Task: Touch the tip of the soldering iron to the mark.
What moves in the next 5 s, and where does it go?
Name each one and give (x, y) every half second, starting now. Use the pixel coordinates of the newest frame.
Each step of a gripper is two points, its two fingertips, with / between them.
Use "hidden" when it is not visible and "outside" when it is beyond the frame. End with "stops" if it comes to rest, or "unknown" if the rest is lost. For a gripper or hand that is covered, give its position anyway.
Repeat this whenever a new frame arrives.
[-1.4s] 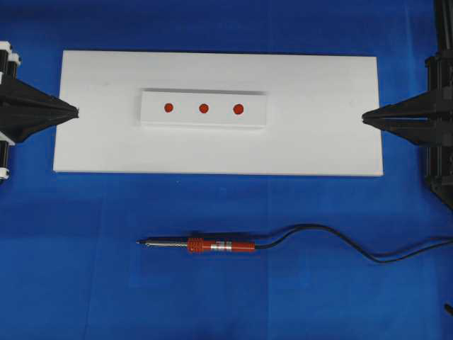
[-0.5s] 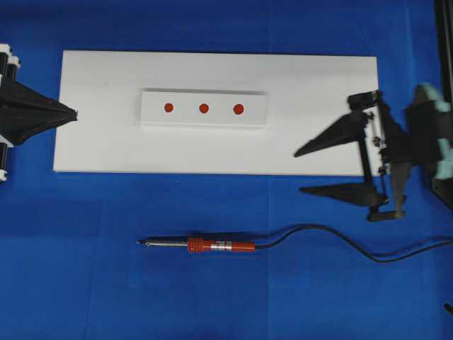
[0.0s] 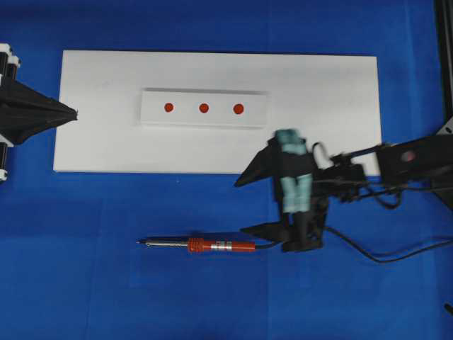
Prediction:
red-handled soldering iron: (201, 245) (201, 244) (201, 244) (202, 242) (206, 237) (211, 232) (215, 204) (217, 144) (219, 83) (224, 83) (232, 91)
robot's right gripper: (244, 232)/(242, 185) (212, 265)/(213, 221) (207, 264)/(211, 225) (207, 249)/(207, 243) (209, 248)/(209, 242) (225, 235)/(225, 228) (222, 219)/(222, 212) (221, 133)/(222, 126) (227, 88)/(229, 82) (232, 89)/(234, 83) (251, 96)/(252, 89)

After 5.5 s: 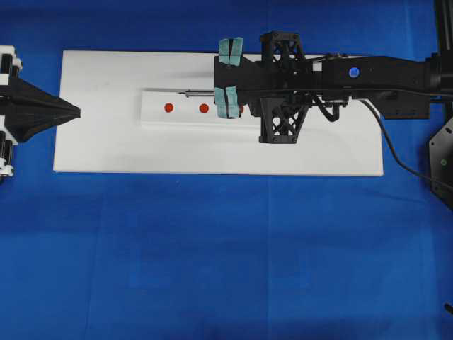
red-handled soldering iron: (231, 93) (223, 102) (218, 107) (217, 106) (217, 106) (217, 106) (222, 94) (226, 82) (238, 88) (250, 96) (263, 103)
robot's right gripper: (250, 98)/(251, 92) (240, 106)/(241, 100) (234, 112)/(235, 106) (235, 110)/(235, 104) (235, 110)/(236, 105) (235, 110)/(236, 105) (235, 93)/(235, 87) (239, 86)/(240, 79) (258, 92)/(259, 86) (282, 99)/(283, 93) (278, 108)/(279, 102)

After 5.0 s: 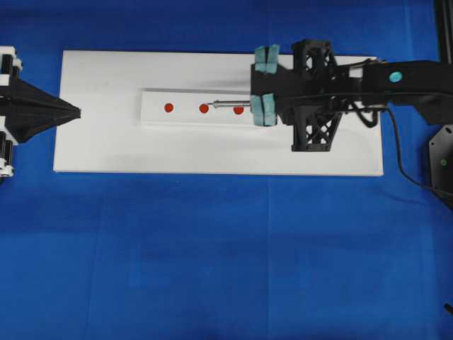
red-handled soldering iron: (263, 103) (257, 109) (257, 109) (256, 109) (256, 109) (256, 108) (262, 93) (269, 77) (294, 81) (304, 83) (299, 100)
robot's right gripper: (278, 109)/(279, 103) (272, 114)/(273, 109) (272, 114)/(272, 108) (272, 114)/(273, 109) (272, 114)/(272, 108) (273, 113)/(274, 107) (276, 91)/(277, 85) (279, 83)/(280, 76) (305, 87)/(306, 81) (315, 89)/(316, 82) (308, 106)/(309, 100)

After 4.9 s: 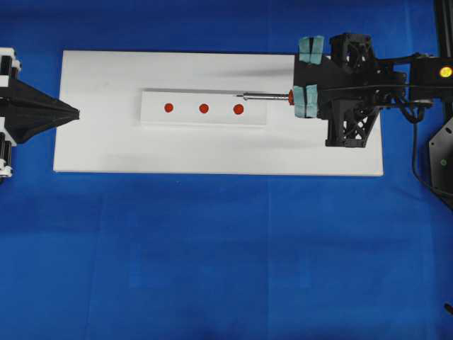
red-handled soldering iron: (299, 98) (295, 108) (292, 113) (292, 110) (292, 110) (292, 110) (291, 110) (290, 104) (293, 99) (296, 94) (299, 121)
robot's right gripper: (310, 103)/(311, 97) (305, 119)/(306, 113) (305, 118)/(306, 112) (306, 116)/(308, 110) (308, 117)/(309, 111) (307, 117)/(308, 111) (308, 117)/(309, 111) (303, 114)/(304, 109) (312, 83)/(313, 77) (313, 79)/(315, 73) (307, 130)/(308, 123)

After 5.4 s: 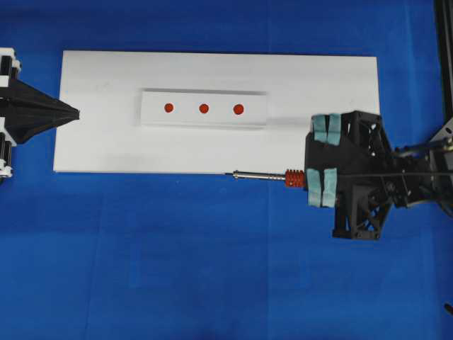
red-handled soldering iron: (300, 178) (275, 191) (231, 201) (218, 211) (212, 227) (211, 235) (210, 237) (211, 238) (212, 241) stops
robot's right gripper: (309, 184)/(311, 177) (287, 198)/(288, 191) (237, 209)/(238, 202) (229, 212)/(231, 205) (222, 232)/(223, 226) (218, 242)/(218, 236) (218, 242)/(219, 236) (219, 254)/(221, 219) (231, 236)/(235, 191) (245, 217)/(251, 169) (234, 135)/(245, 89)

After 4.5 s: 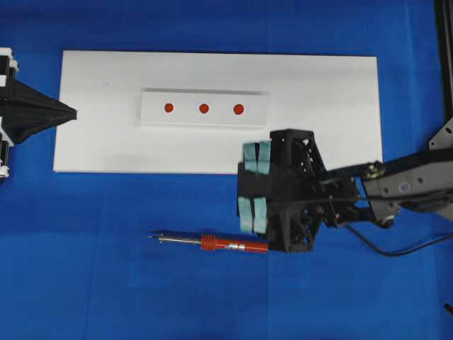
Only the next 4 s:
robot's right gripper: (244, 217)/(251, 169) (234, 135)/(245, 89) (244, 115)/(257, 68) (313, 104)/(328, 54) (372, 103)/(386, 54) (385, 118)/(397, 71) stops

